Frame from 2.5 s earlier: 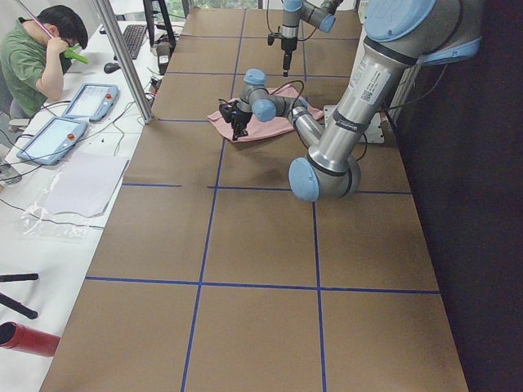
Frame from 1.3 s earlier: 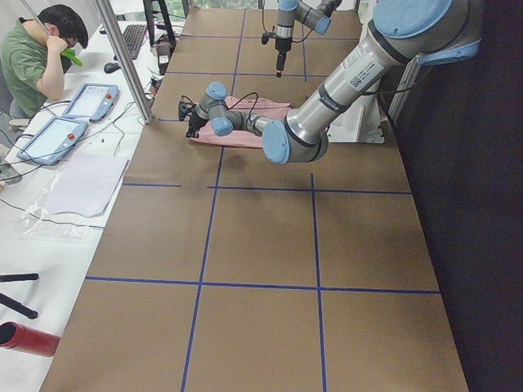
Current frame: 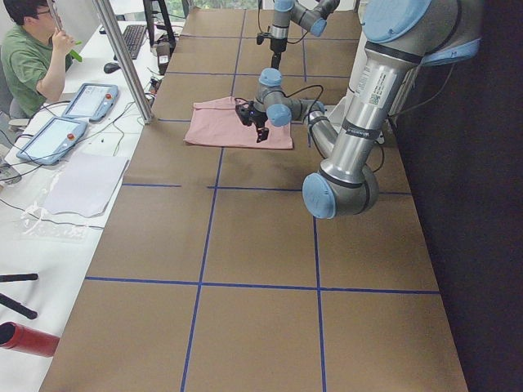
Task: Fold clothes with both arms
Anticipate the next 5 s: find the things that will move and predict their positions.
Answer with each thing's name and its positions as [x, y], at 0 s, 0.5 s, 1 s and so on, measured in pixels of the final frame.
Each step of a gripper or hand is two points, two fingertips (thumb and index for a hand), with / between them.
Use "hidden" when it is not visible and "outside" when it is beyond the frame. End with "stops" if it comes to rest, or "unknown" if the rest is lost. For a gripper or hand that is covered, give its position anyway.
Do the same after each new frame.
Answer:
thin rod with green handle: [62, 29] [65, 30] [67, 31] [63, 35] [49, 44] [57, 48] [61, 51] [60, 47] [58, 41] [56, 42] [54, 42]
human hand on the left: [59, 29]/[70, 38] [61, 32]/[72, 39] [63, 34]/[73, 39] [59, 41]/[67, 46] [45, 52]/[48, 59] [53, 63]/[58, 69] [57, 73]/[63, 76] [58, 75]/[63, 79] [61, 76]/[64, 80] [45, 63]/[49, 65] [28, 50]/[33, 49]
robot's left gripper: [254, 142]/[246, 126] [292, 149]/[280, 136] [300, 150]/[288, 139] [299, 152]/[287, 141] [295, 151]/[288, 144] [293, 146]/[290, 144] [290, 142]/[290, 142] stops
robot's right gripper: [272, 78]/[275, 72] [271, 77]/[274, 71] [270, 77]/[273, 71] [270, 77]/[273, 71] [270, 77]/[273, 71] [270, 76]/[273, 70] [270, 78]/[274, 72] [276, 91]/[282, 84] [274, 106]/[281, 98] [275, 110]/[282, 102] [276, 111]/[283, 102]

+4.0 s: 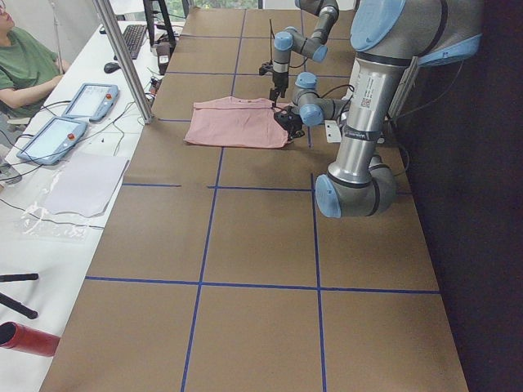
pink shirt: [240, 123] [240, 123] [240, 123] [240, 123] [241, 123] [241, 122] [246, 121] [251, 120] [251, 120] [245, 121] [240, 121]
human hand on the left: [61, 76]/[65, 80] [44, 62]/[48, 64] [27, 49]/[32, 48] [11, 37]/[17, 33] stops
robot's left gripper: [289, 140]/[289, 140] [289, 140]/[289, 140] [289, 140]/[289, 140] [288, 140]/[288, 140] [288, 140]/[288, 140] [291, 133]/[291, 133] [303, 126]/[303, 126] [307, 122]/[307, 122] [286, 119]/[286, 119] [271, 122]/[271, 122] [238, 121]/[238, 121]
robot's right gripper: [274, 106]/[281, 98] [275, 110]/[282, 102] [276, 111]/[283, 102] [279, 110]/[281, 107] [279, 108]/[280, 108] [280, 104]/[280, 104] [291, 97]/[291, 96] [293, 96]/[293, 95] [277, 92]/[277, 92] [263, 95]/[263, 95] [236, 95]/[237, 95]

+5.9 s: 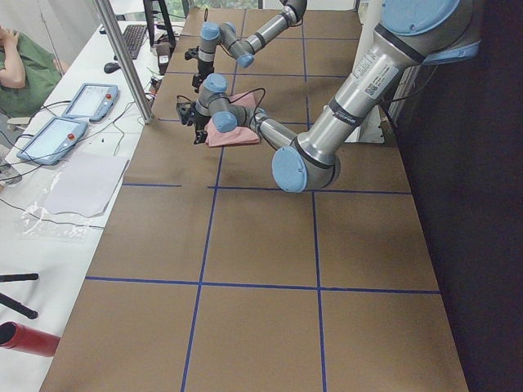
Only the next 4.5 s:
robot's left gripper: [195, 144]/[189, 127] [185, 150]/[182, 132] [173, 184]/[177, 164] [179, 237]/[191, 214] [206, 276]/[218, 248] [212, 285]/[222, 257] [208, 282]/[219, 256] [214, 286]/[223, 259] [220, 289]/[228, 261] [220, 289]/[228, 261]
robot's right gripper: [195, 92]/[205, 86] [190, 65]/[197, 57] [208, 22]/[209, 13] outside outside [253, 6]/outside [255, 11]/[255, 5] stops

